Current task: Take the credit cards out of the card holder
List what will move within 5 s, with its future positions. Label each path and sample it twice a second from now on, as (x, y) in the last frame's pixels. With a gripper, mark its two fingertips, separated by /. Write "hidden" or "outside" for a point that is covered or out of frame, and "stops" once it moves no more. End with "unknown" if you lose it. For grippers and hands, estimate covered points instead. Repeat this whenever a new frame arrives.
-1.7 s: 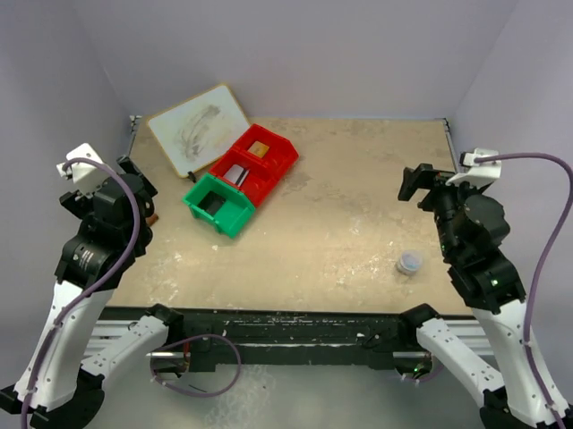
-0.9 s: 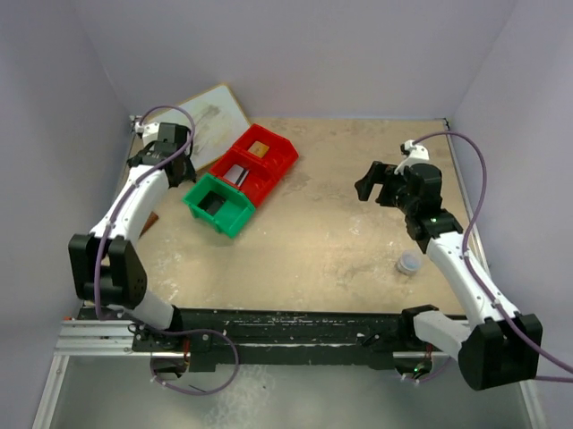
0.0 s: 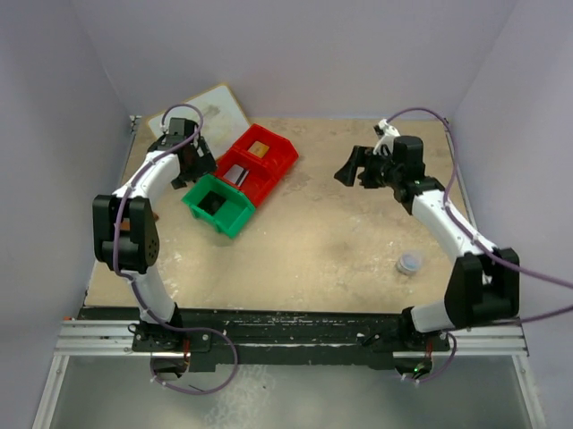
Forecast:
joined green and red bins: (242, 180) (242, 180) (242, 180) (242, 180) (243, 180) (256, 180) (282, 187) (302, 193) stops
brown leather card holder: (139, 223) (139, 223) hidden hidden (139, 223) (139, 223) (139, 223) hidden (139, 223) (139, 223) (162, 231)
robot's left gripper: (187, 184)/(212, 172) (176, 187)/(203, 172) (177, 210)/(200, 192) (184, 216)/(207, 198) (191, 217)/(213, 200) (190, 217)/(212, 200) (184, 219)/(208, 202) (157, 216)/(183, 196) (126, 216)/(148, 194) (118, 219)/(138, 202) (152, 232)/(169, 215)
robot's right gripper: (336, 176)/(356, 176) (289, 158)/(304, 151) (263, 161)/(276, 151) (259, 168)/(271, 160) (265, 166)/(271, 162) (280, 169)/(285, 167) (305, 185)/(310, 184) (325, 198)/(331, 198) (314, 188)/(330, 188) stops

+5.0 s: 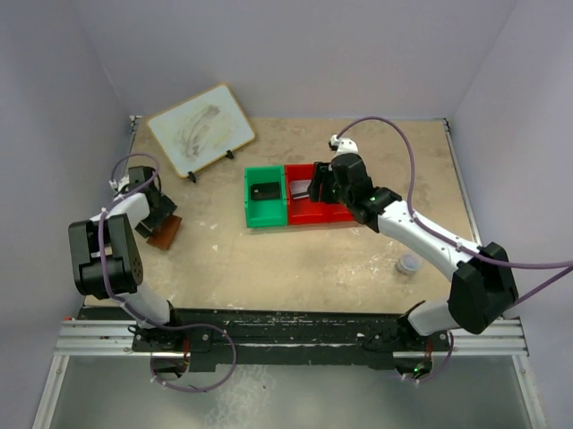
brown leather card holder: (163, 231) (203, 236) (222, 248) (240, 260) (252, 270) (252, 273) (255, 274) (258, 275) (258, 277) (256, 267) (258, 252)
robot's left gripper: (155, 232)/(173, 215) (194, 229)/(214, 218) (239, 255)/(258, 244) (228, 248)/(251, 239) (223, 264)/(245, 255) (225, 266)/(246, 257) (237, 269)/(256, 259) (245, 277)/(260, 269) (249, 283)/(258, 276) (249, 268)/(254, 266) (253, 251)/(258, 251)
robot's right gripper: (310, 189)/(327, 188) (301, 195)/(318, 195) (295, 232)/(309, 232) (279, 250)/(290, 251) (264, 263)/(274, 263) (264, 266)/(275, 267) (263, 274)/(272, 276) (259, 262)/(266, 264) (256, 262)/(263, 265) (253, 258)/(262, 261) (289, 258)/(303, 264)

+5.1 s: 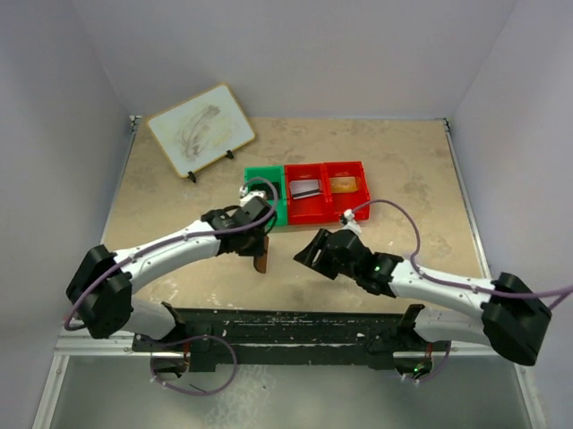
brown leather card holder: (261, 254) (291, 266) (297, 272) (297, 271) (297, 271) (297, 271) (297, 271) (297, 272) (296, 272) (295, 273) (293, 276)
robot's left gripper: (257, 252)/(262, 252) (283, 262)/(298, 268) (277, 252)/(300, 257) (268, 262)/(289, 261) (270, 270)/(288, 268) (273, 270)/(290, 267) (275, 269)/(290, 267) (278, 269)/(289, 267) stops
robot's right gripper: (296, 257)/(309, 264) (323, 253)/(341, 264) (330, 251)/(346, 263) (306, 246)/(322, 251) (296, 264)/(307, 263) (299, 265)/(310, 262) (297, 271)/(307, 267) (296, 271)/(307, 267) (297, 272)/(305, 269) (300, 270)/(304, 269) (296, 276)/(299, 275)

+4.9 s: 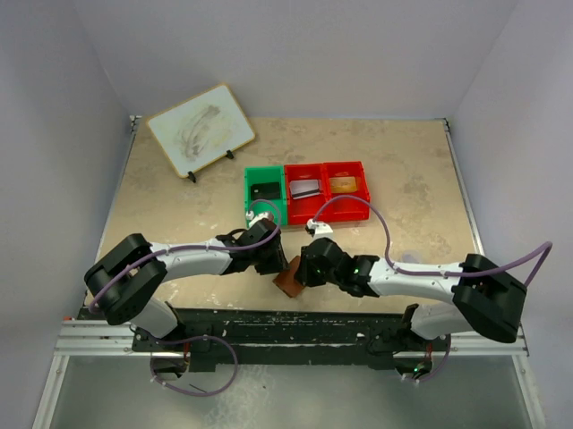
brown leather card holder: (293, 276) (296, 272) (296, 272) (296, 272) (296, 272) (296, 272) (296, 272) (296, 272) (297, 272) (297, 268) (291, 263)
robot's left gripper: (280, 269)/(288, 267) (271, 271)/(283, 268) (266, 271)/(283, 269) (268, 270)/(286, 267) (268, 269)/(286, 267) (267, 269)/(285, 267) (266, 269)/(284, 266) (266, 269)/(283, 267) (266, 269)/(283, 266) (264, 261)/(282, 258) (258, 252)/(277, 248)
robot's right gripper: (296, 276)/(298, 275) (309, 267)/(314, 268) (303, 266)/(318, 270) (293, 264)/(308, 270) (294, 265)/(310, 269) (299, 269)/(312, 272) (310, 276)/(319, 278) (311, 279)/(318, 281) (314, 277)/(314, 277) (309, 256)/(309, 256) (296, 254)/(296, 254)

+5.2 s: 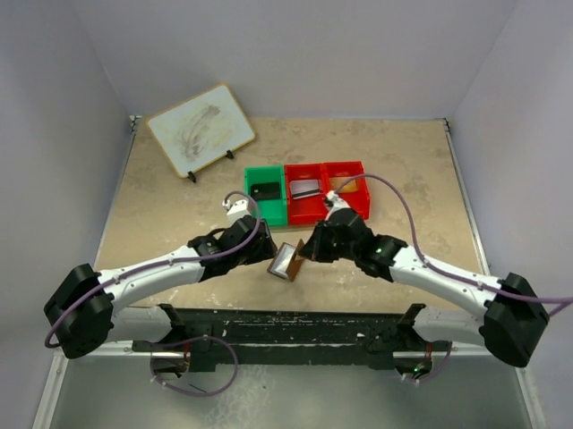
brown leather card holder: (287, 261) (296, 257) (296, 257) (296, 261) (299, 263) stops
robot's left gripper: (256, 252)/(275, 247) (271, 255)/(290, 251) (281, 263)/(298, 260) (309, 259)/(325, 259) (309, 269)/(325, 270) (307, 273)/(320, 274) (287, 255)/(305, 255) (274, 256)/(293, 256) (280, 258)/(295, 258) stops
robot's right gripper: (301, 251)/(301, 251) (322, 266)/(322, 266) (322, 266)/(322, 266) (324, 266)/(326, 267) (328, 251)/(333, 254) (312, 249)/(312, 249) (314, 259)/(314, 259) stops

